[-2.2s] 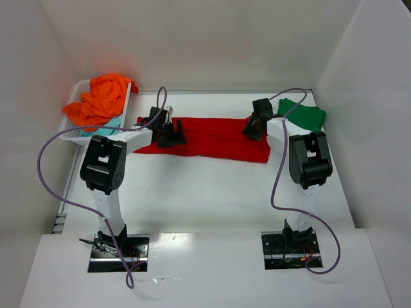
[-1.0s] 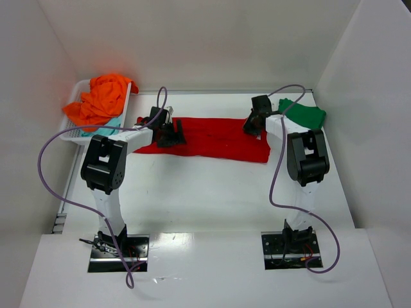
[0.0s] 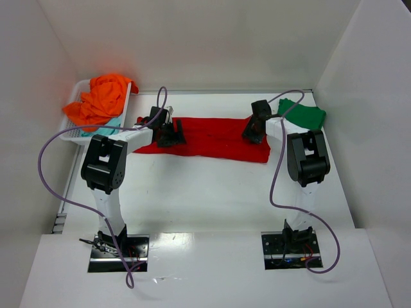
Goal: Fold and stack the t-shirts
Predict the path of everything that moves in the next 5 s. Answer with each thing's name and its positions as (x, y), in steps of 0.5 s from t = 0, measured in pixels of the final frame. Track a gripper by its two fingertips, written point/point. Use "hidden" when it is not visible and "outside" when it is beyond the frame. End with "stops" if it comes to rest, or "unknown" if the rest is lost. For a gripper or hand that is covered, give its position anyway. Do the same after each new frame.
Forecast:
red t-shirt: (205, 138) (205, 138) (205, 138) (205, 138) (205, 137) (205, 136) (205, 136) (205, 136) (208, 137) (214, 154) (215, 165)
left gripper: (179, 121)/(186, 142) (179, 121)/(186, 142) (179, 120)/(186, 142) (179, 120)/(186, 142) (179, 119)/(186, 141) (180, 119)/(185, 142) (176, 107)/(171, 132) (177, 123)/(164, 141) (186, 129)/(171, 147) (200, 156)/(188, 178) (208, 174)/(199, 200)
right gripper: (242, 135)/(258, 144) (243, 136)/(255, 142) (241, 129)/(252, 135) (236, 119)/(247, 125) (227, 114)/(243, 121) (223, 113)/(245, 123) (232, 112)/(254, 125) (241, 122)/(261, 135) (245, 122)/(264, 135) (243, 132)/(263, 145) (233, 136)/(254, 148)

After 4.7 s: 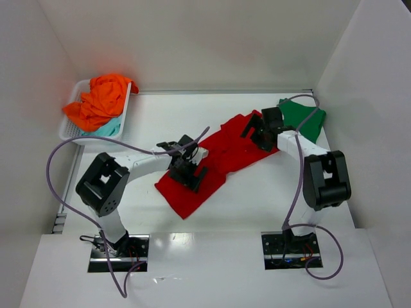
red t-shirt: (216, 162) (214, 168) (209, 165) (207, 161) (207, 161) (208, 161) (209, 160) (210, 159) stops
left gripper: (205, 167)/(195, 192) (209, 179)/(201, 205) (216, 179)/(209, 207) (223, 177)/(217, 207) (216, 164)/(218, 194) (215, 169)/(214, 197) (214, 175)/(211, 201) (210, 169)/(210, 196) (207, 162)/(210, 191) (197, 171)/(201, 199) (193, 177)/(197, 204)
right gripper: (242, 136)/(262, 150) (227, 136)/(249, 146) (212, 125)/(234, 134) (202, 120)/(224, 128) (213, 119)/(235, 127) (211, 118)/(233, 124) (209, 116)/(230, 121) (216, 114)/(236, 120) (222, 112)/(243, 119) (233, 154)/(253, 164) (234, 189)/(254, 200)

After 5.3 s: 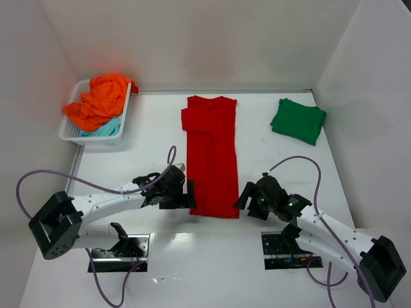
red t-shirt: (211, 157) (211, 157) (211, 157) (211, 157) (211, 157) (210, 152) (207, 141) (207, 137) (207, 134) stops
left gripper: (191, 180)/(195, 207) (195, 180)/(199, 207) (195, 181)/(200, 208) (193, 197)/(196, 211) (192, 208)/(193, 211) (189, 199)/(190, 201) (183, 173)/(184, 175) (182, 151)/(183, 153) (185, 137)/(187, 140) (179, 113)/(185, 132) (180, 114)/(186, 133)
right gripper: (234, 207)/(254, 218) (234, 207)/(248, 215) (233, 209)/(243, 214) (234, 210)/(238, 214) (235, 208)/(238, 212) (230, 195)/(232, 198) (227, 174)/(229, 177) (229, 145)/(231, 148) (230, 135)/(232, 138) (225, 129)/(237, 136) (222, 131)/(234, 138)

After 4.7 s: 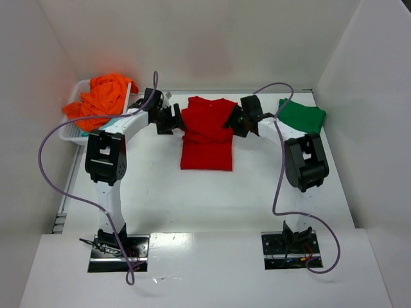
red t-shirt: (207, 133) (207, 133) (207, 132) (207, 132) (207, 132) (207, 132) (207, 132) (207, 132) (207, 132) (208, 136) (208, 147)
left gripper: (177, 105)/(185, 130) (181, 119)/(187, 135) (186, 133)/(188, 140) (188, 138)/(189, 141) (186, 129)/(189, 136) (178, 110)/(187, 129) (177, 106)/(188, 129) (181, 137)/(189, 162) (181, 144)/(187, 165) (185, 163)/(187, 169) (186, 179)/(187, 182)
right gripper: (223, 127)/(238, 135) (222, 133)/(232, 139) (220, 139)/(226, 143) (221, 138)/(225, 140) (225, 132)/(228, 135) (226, 130)/(231, 134) (230, 129)/(243, 136) (228, 160)/(244, 167) (228, 163)/(240, 168) (229, 168)/(233, 171) (227, 182)/(230, 185)

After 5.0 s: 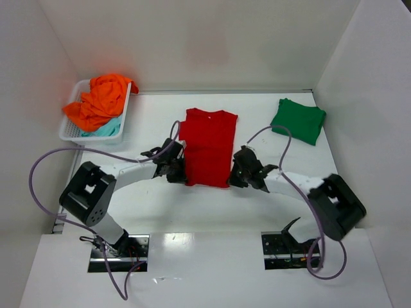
red t-shirt: (208, 148) (204, 160) (201, 166) (201, 160) stops
left gripper: (186, 180)/(187, 182) (181, 187)/(181, 190) (177, 184)/(178, 187) (177, 164)/(177, 167) (175, 154)/(175, 157) (174, 146)/(175, 148) (171, 127)/(176, 142) (173, 128)/(179, 144) (181, 148)/(183, 152) (190, 143)/(192, 146) (204, 155)/(206, 158)
right gripper: (227, 182)/(230, 185) (232, 187)/(235, 190) (234, 180)/(236, 183) (228, 156)/(230, 159) (222, 144)/(224, 148) (218, 134)/(222, 138) (217, 127)/(225, 133) (219, 139)/(226, 144) (222, 157)/(226, 161) (219, 145)/(223, 149) (219, 147)/(223, 150)

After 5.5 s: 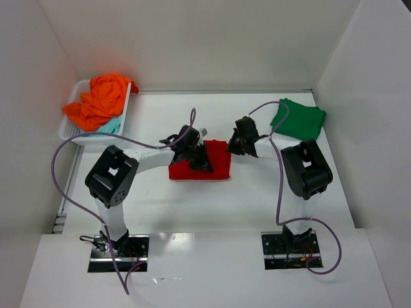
left gripper: (211, 167)/(213, 171) (222, 165)/(225, 173) (224, 176)/(227, 182) (223, 173)/(225, 177) (223, 170)/(225, 174) (218, 153)/(225, 166) (209, 133)/(223, 157) (182, 129)/(196, 151) (167, 124)/(185, 145) (162, 125)/(181, 146) (161, 127)/(180, 148)
right gripper: (227, 149)/(230, 152) (225, 148)/(229, 151) (225, 148)/(228, 151) (224, 148)/(228, 151) (224, 148)/(227, 151) (223, 140)/(233, 146) (222, 134)/(241, 143) (223, 161)/(243, 171) (212, 158)/(232, 168) (214, 157)/(227, 164) (218, 157)/(222, 161)

